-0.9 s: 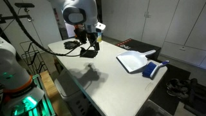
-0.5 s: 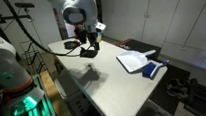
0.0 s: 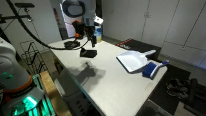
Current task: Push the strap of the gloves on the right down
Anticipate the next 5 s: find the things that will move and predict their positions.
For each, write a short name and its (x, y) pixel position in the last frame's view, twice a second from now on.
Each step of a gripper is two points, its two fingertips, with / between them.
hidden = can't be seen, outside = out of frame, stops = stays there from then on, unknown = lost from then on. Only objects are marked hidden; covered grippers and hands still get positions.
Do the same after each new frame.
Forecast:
gripper: (93, 47)/(89, 41) (87, 41)/(83, 35) (83, 39)/(80, 32) (83, 37)/(80, 31) (83, 37)/(80, 31) (81, 36)/(77, 31) (83, 36)/(77, 33) (87, 39)/(79, 37) (83, 41)/(80, 40) (81, 43)/(81, 43) (81, 47)/(81, 47)

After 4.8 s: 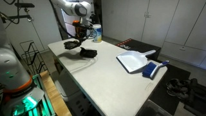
gripper: (81, 45)/(80, 45) (81, 49)/(81, 49) (82, 50)/(82, 50) (82, 52)/(82, 52) (82, 54)/(82, 54) (81, 55)/(81, 55) (82, 51)/(82, 51) (80, 45)/(80, 45) (81, 44)/(79, 44) (82, 37)/(75, 37) (80, 31)/(72, 30)

